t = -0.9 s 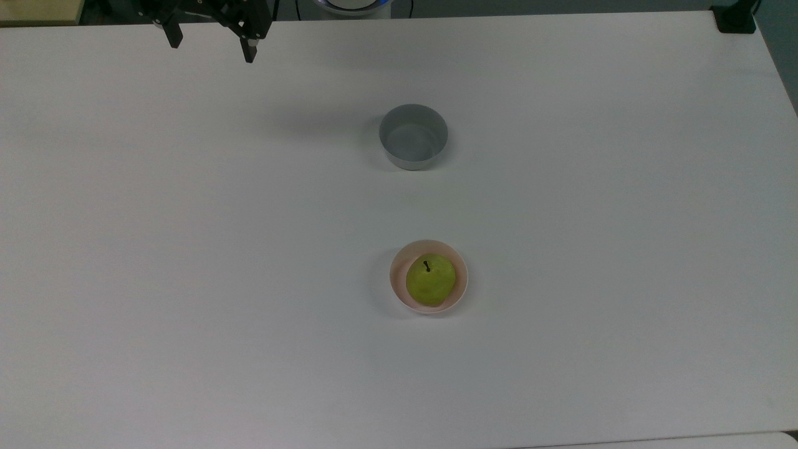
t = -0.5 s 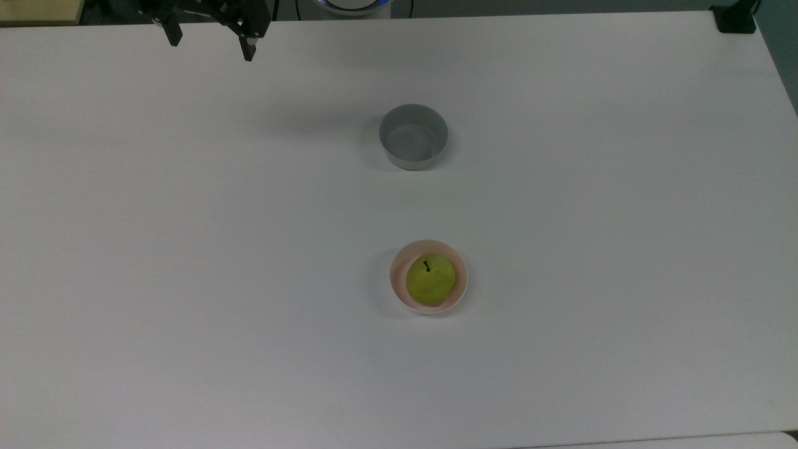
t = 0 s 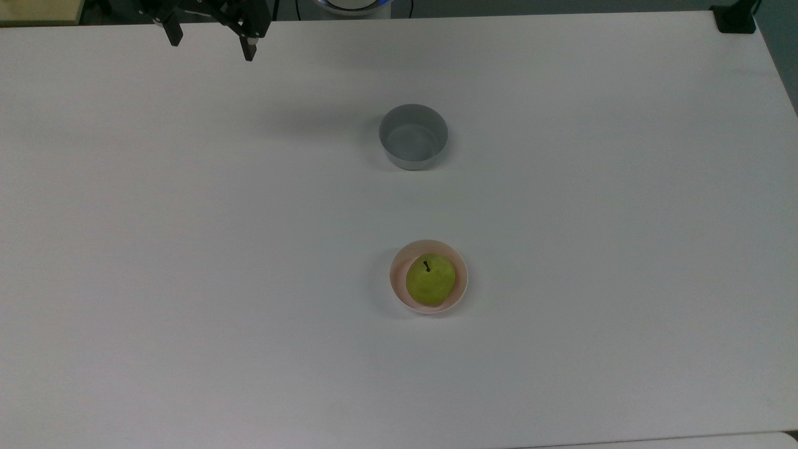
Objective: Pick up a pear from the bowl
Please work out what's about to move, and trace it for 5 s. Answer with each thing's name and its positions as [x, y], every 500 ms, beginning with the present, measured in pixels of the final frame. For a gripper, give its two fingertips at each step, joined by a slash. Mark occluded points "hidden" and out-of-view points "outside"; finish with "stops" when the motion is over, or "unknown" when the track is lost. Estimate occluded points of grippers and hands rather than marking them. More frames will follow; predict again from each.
green pear: [430, 279] [430, 279] [430, 279] [430, 279] [430, 279] [430, 279] [424, 282] [425, 285] [430, 280] [397, 254] [291, 215]
gripper: [184, 45]/[250, 58] [186, 47]/[251, 61] [274, 95]/[343, 99] [370, 205]/[438, 203] [392, 251]/[455, 247] [397, 266]/[453, 262] [403, 281]/[451, 276] [408, 284]/[448, 280] [413, 282]/[455, 278] [396, 257]/[443, 254] [250, 198]/[298, 197]

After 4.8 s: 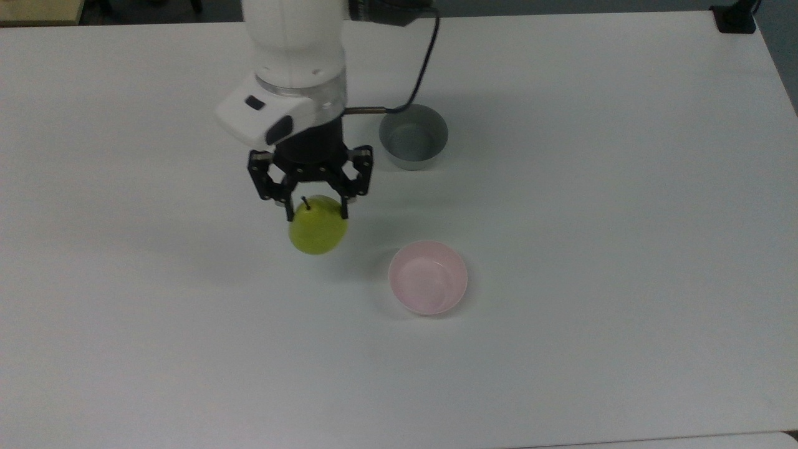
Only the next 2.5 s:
green pear: [317, 224] [233, 193] [247, 225] [253, 233] stops
gripper: [293, 218]/[341, 216] [212, 189]/[256, 188] [227, 223]/[268, 221] [230, 232]/[277, 228] [226, 125]/[291, 127] [245, 48]/[312, 52]

